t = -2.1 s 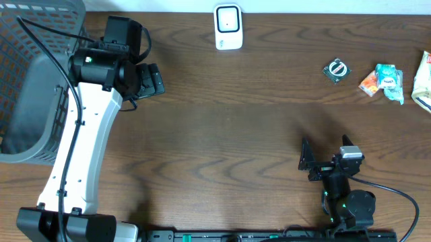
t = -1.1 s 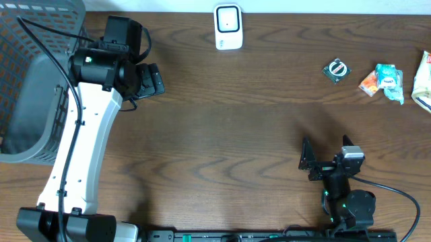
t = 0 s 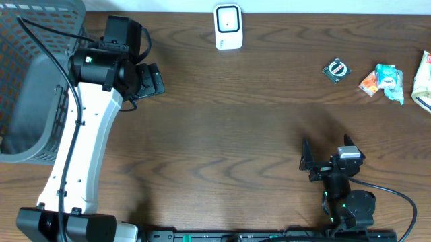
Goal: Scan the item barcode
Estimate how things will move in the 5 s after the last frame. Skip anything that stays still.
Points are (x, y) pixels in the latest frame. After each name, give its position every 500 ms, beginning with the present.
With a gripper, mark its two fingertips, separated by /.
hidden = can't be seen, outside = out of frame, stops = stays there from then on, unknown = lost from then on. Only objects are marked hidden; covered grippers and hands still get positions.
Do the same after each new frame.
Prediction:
robot's left gripper: (115, 94)/(152, 85) (115, 94)/(152, 85) (115, 94)/(152, 85) (115, 94)/(152, 85) (121, 102)/(157, 92) (124, 119)/(160, 111) (133, 134)/(167, 134) (124, 145)/(160, 147) (125, 142)/(159, 145) (120, 136)/(154, 138) (116, 137)/(150, 137)

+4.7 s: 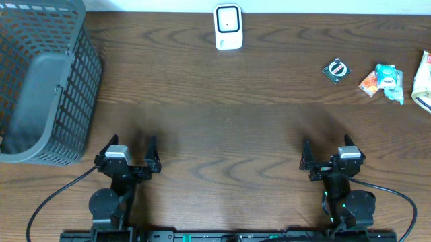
robot's left gripper: (117, 136)/(152, 137) (115, 137)/(150, 137) (106, 139)/(142, 136) stops

